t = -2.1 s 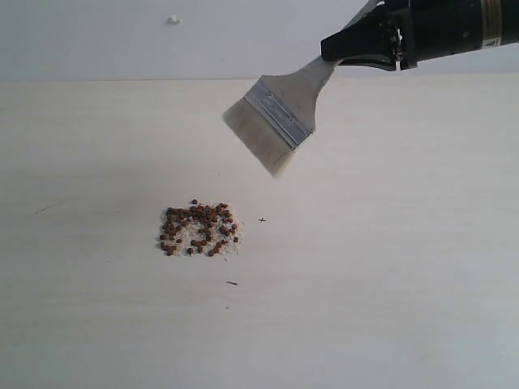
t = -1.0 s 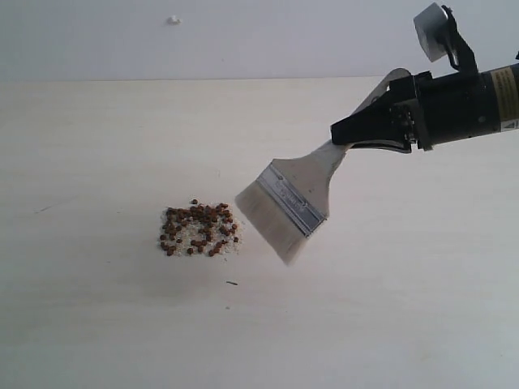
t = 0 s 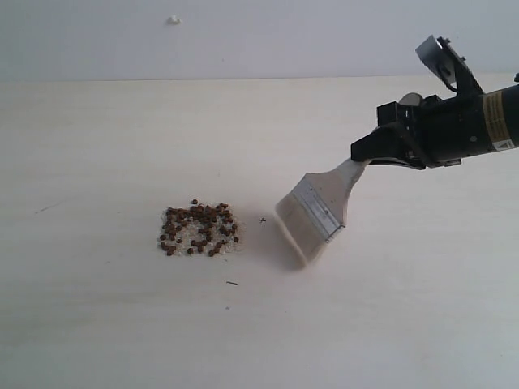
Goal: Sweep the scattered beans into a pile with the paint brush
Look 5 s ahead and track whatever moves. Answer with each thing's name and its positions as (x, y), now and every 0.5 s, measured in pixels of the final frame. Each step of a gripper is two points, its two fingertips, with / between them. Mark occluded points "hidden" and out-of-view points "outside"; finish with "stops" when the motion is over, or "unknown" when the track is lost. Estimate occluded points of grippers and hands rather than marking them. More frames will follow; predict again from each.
wide white paint brush: (328, 196) (322, 200) (316, 204) (314, 203) (313, 202) (314, 205) (316, 212) (316, 212) (316, 212) (316, 212) (310, 210)
robot's right gripper: (348, 152)/(353, 155) (350, 145)/(355, 147) (339, 164)/(344, 167) (332, 158)/(354, 170) (349, 123)/(377, 135) (364, 117)/(394, 134) (381, 145)/(381, 145) (406, 106)/(406, 106) outside (398, 186)/(398, 186) (378, 169)/(379, 169)

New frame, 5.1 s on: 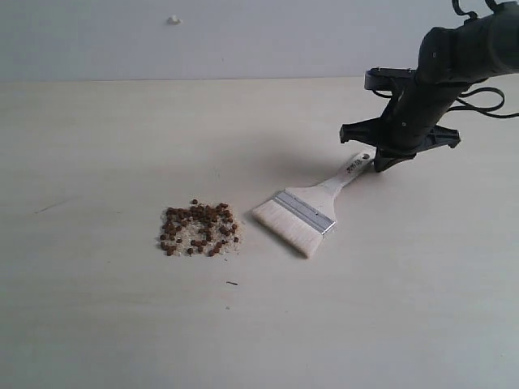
wide white paint brush: (309, 209) (309, 209) (309, 210) (316, 220) (332, 239) stops
robot's right gripper: (377, 166)/(377, 166) (335, 128)/(335, 128) (293, 159)/(293, 159) (299, 198)/(299, 198) (300, 170)/(300, 170) (386, 145)/(387, 145) (431, 187)/(431, 187) (446, 165)/(446, 165) outside outside outside

